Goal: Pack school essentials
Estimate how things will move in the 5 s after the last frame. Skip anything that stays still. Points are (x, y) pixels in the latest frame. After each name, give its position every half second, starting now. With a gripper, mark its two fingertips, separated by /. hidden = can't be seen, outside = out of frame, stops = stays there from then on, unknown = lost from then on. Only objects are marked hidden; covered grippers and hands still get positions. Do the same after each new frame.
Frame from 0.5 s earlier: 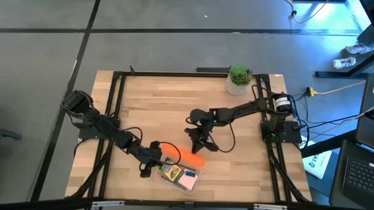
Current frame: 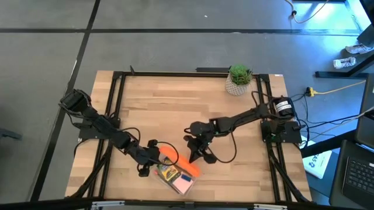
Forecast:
plastic box with orange lid: (176, 172) (175, 173) (174, 174) (173, 176) (173, 176) (174, 176) (178, 163) (182, 147) (183, 138) (184, 136) (185, 133)
robot's left gripper: (160, 164)/(160, 164) (159, 163)/(159, 163) (150, 161)/(150, 161) (150, 162)/(150, 162) (158, 172)/(158, 172) (160, 173)/(160, 173) (169, 156)/(169, 156) (174, 141)/(174, 141) (168, 132)/(168, 132) (152, 124)/(152, 124) (140, 116)/(140, 116)
robot's right gripper: (190, 163)/(190, 163) (189, 164)/(189, 164) (188, 166)/(188, 166) (184, 167)/(184, 167) (185, 176)/(185, 176) (185, 177)/(185, 177) (186, 170)/(186, 169) (188, 157)/(188, 157) (198, 136)/(198, 136) (211, 130)/(211, 130) (226, 121)/(225, 121)

